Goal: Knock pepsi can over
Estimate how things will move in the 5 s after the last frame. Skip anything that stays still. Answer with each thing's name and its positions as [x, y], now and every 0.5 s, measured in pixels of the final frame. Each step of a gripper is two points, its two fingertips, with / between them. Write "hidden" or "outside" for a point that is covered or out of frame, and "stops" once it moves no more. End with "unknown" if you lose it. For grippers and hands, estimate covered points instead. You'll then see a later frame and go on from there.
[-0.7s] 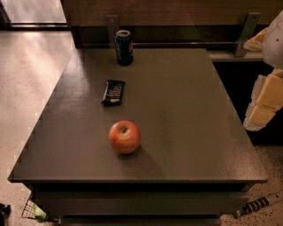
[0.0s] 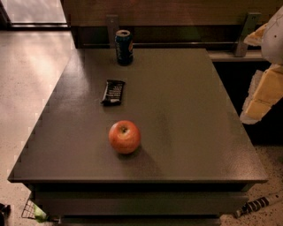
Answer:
robot gripper: [246, 121]/[245, 41] [229, 101]/[244, 31] [212, 81]/[242, 20] [178, 46]/[214, 0] [157, 35]/[191, 0] [152, 37]/[185, 1] [147, 38]/[180, 2] [133, 46]/[163, 16] [125, 51]/[154, 26] [120, 54]/[144, 33] [114, 53]/[126, 39]

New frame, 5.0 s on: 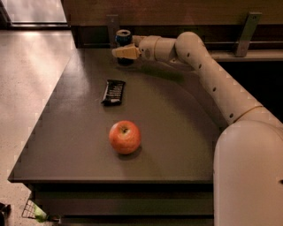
blue Pepsi can: [124, 48] [123, 48] [121, 48] [122, 45] [124, 42] [126, 41] [127, 43] [130, 48] [131, 54] [130, 59] [129, 61]
robot gripper: [114, 53]/[126, 39] [115, 51]/[120, 41] [114, 50]/[116, 43] [115, 47]/[117, 40] [117, 45]/[118, 38] [119, 46]/[119, 38] [120, 49]/[121, 41] [123, 54]/[123, 46] [124, 61]/[124, 53] [123, 66]/[124, 58] [122, 69]/[123, 60]

